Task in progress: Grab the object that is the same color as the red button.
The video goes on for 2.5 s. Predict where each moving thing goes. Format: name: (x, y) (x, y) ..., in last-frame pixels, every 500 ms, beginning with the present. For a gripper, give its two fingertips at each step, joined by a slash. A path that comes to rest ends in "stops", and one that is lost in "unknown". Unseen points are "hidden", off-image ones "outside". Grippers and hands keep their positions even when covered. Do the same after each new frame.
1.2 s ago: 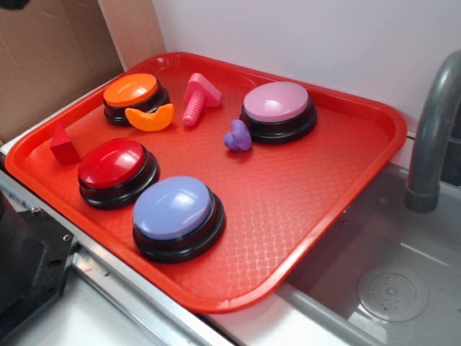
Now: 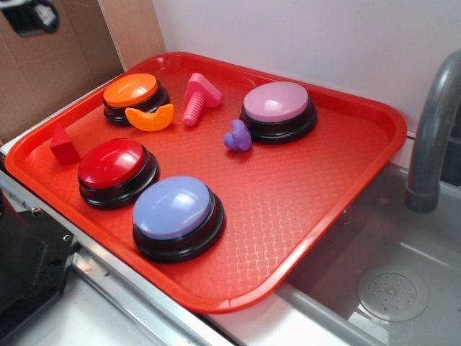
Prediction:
red triangular block: (64, 146) (64, 146) (64, 146) (67, 146) (58, 111) (49, 76)
robot's right gripper: outside/(45, 39) (12, 105)/(66, 91) (36, 140)/(85, 125) (55, 153)/(93, 140) (56, 145)/(83, 138) (64, 62)/(92, 56)

